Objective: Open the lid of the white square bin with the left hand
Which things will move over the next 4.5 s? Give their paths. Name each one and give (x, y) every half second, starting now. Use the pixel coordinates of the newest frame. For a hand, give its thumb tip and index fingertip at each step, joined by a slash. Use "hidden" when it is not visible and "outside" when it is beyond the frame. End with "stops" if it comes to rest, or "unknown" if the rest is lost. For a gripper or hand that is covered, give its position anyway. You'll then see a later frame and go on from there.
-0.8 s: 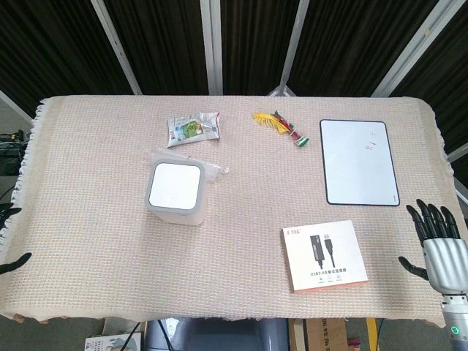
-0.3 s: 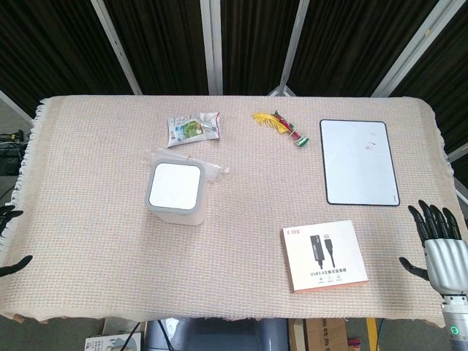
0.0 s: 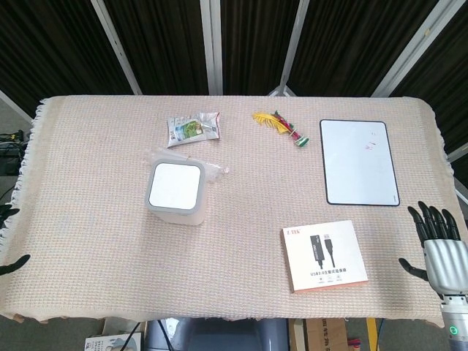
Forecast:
left robot hand: (29, 256)/(19, 210) (31, 245)/(20, 199) (73, 215)/(76, 190) (110, 198)/(120, 183) (140, 200)/(151, 188) (156, 207)/(167, 197) (160, 207)/(169, 201) (162, 200)/(170, 193) (94, 227)/(99, 187) (49, 276)/(46, 227)
right robot hand: (400, 260)/(409, 208) (399, 261)/(409, 208) (396, 264)/(404, 212) (395, 265)/(402, 213) (396, 264)/(404, 213) (397, 263)/(405, 212) (397, 263)/(405, 211) (396, 263)/(404, 212) (394, 267)/(399, 215) (390, 274)/(389, 221)

